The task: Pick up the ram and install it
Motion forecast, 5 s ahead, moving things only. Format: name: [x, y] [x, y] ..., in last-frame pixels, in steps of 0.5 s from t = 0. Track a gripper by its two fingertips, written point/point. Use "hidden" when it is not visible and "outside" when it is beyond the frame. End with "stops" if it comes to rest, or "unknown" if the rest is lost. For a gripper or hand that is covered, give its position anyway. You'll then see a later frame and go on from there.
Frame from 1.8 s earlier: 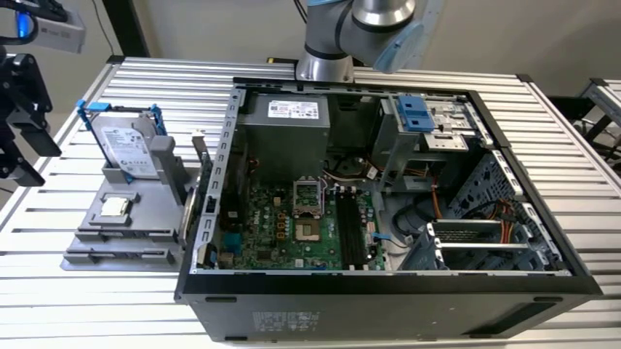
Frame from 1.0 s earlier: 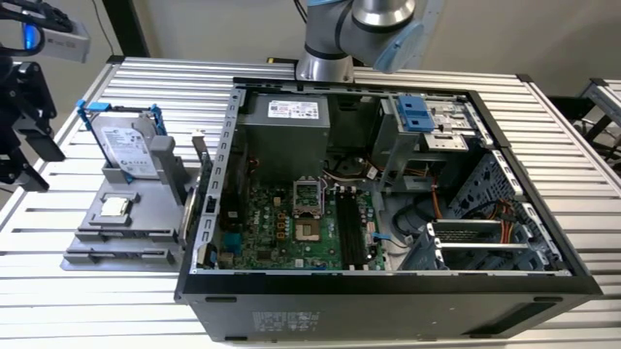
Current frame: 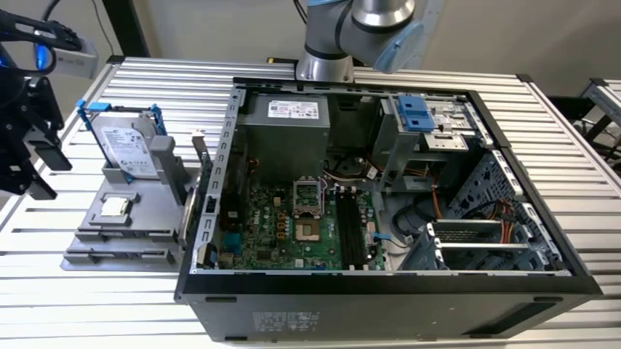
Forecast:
gripper: [63, 145]/[30, 205] [66, 150]/[35, 210] [70, 155]/[39, 215] [73, 160]/[43, 219] [77, 165]/[47, 224] [80, 170]/[51, 228] [84, 174]/[55, 232] [86, 179]/[58, 236] [88, 183]/[61, 241] [89, 188]/[62, 246] [91, 193]/[65, 251]

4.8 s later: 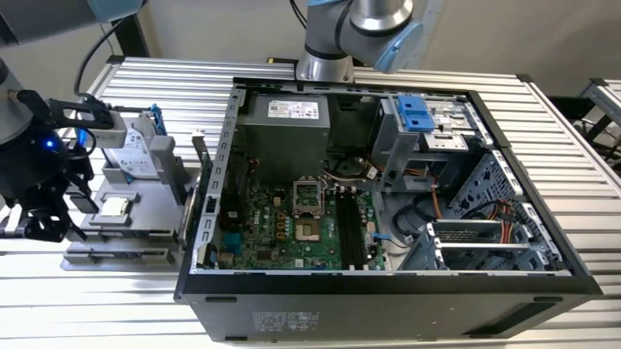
gripper: [90, 191]/[64, 249] [92, 197]/[66, 254] [94, 202]/[68, 260] [96, 207]/[71, 264] [99, 211]/[75, 269] [103, 216]/[80, 273] [107, 220]/[84, 276] [109, 222]/[86, 278] stops

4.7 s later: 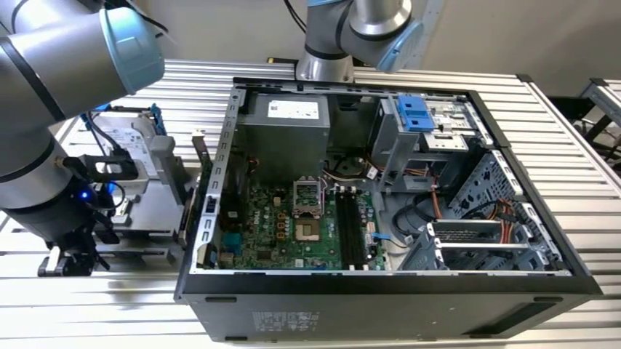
RAM stick: [118, 254] [118, 254] [118, 254] [118, 254] [118, 254] [118, 254] [118, 253] [117, 252] [116, 251] [110, 243] [103, 236]
gripper: [111, 225]/[89, 281] [111, 225]/[90, 281] [112, 224]/[90, 279] [112, 224]/[90, 279] [112, 224]/[90, 279] [112, 223]/[90, 279] [105, 253]/[105, 253] [105, 253]/[105, 253] [104, 252]/[104, 252] [98, 245]/[98, 245] [91, 236]/[91, 236]

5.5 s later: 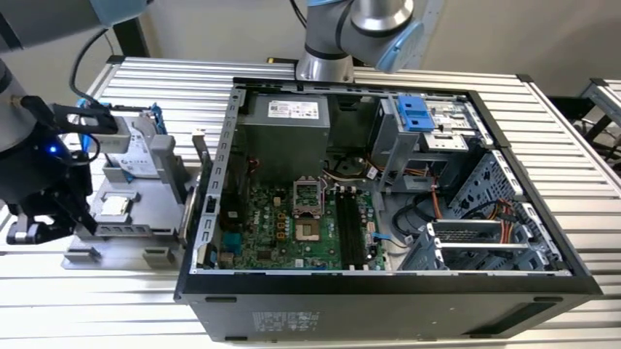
RAM stick: [96, 229] [90, 219] [83, 209] [77, 200] [70, 190] [63, 181] [56, 171] [49, 162] [49, 162] [53, 162] [60, 162]
gripper: [85, 229]/[85, 229] [78, 220]/[78, 220] [70, 210]/[70, 210] [61, 199]/[61, 199] [51, 187]/[51, 187] [40, 173]/[40, 173] [30, 161]/[30, 161] [28, 159]/[28, 159] [28, 159]/[28, 159] [31, 159]/[31, 159] [42, 159]/[42, 159]

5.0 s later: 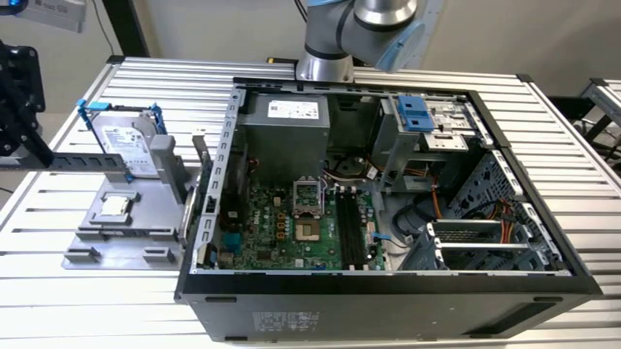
RAM stick: [60, 162] [75, 163] [88, 163] [105, 163] [121, 163] [138, 163] [152, 163] [165, 164] [175, 164] [187, 164] [202, 164]
gripper: [42, 159]/[42, 159] [56, 160]/[56, 160] [72, 160]/[72, 160] [89, 160]/[89, 160] [105, 161]/[105, 161] [122, 161]/[122, 161] [139, 161]/[139, 161] [152, 161]/[152, 161] [163, 162]/[163, 162] [174, 162]/[174, 162] [191, 162]/[191, 162]

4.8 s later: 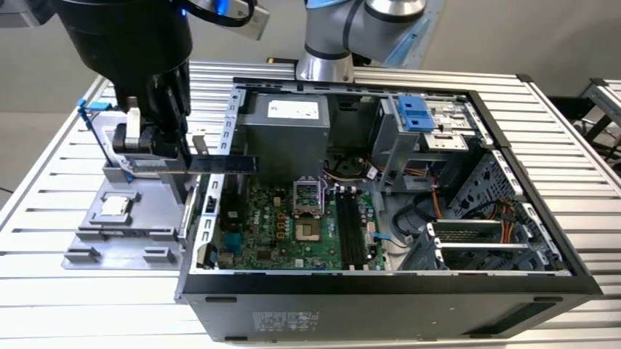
RAM stick: [194, 164] [213, 164] [232, 164] [251, 164] [270, 165] [289, 165] [309, 165] [330, 165] [353, 166] [372, 166] [386, 166]
gripper: [183, 162]/[183, 162] [202, 163]/[202, 163] [222, 163]/[222, 163] [241, 163]/[241, 163] [261, 164]/[261, 164] [280, 164]/[280, 164] [300, 165]/[300, 165] [319, 165]/[319, 165] [338, 165]/[338, 165] [357, 166]/[357, 166] [374, 166]/[374, 166]

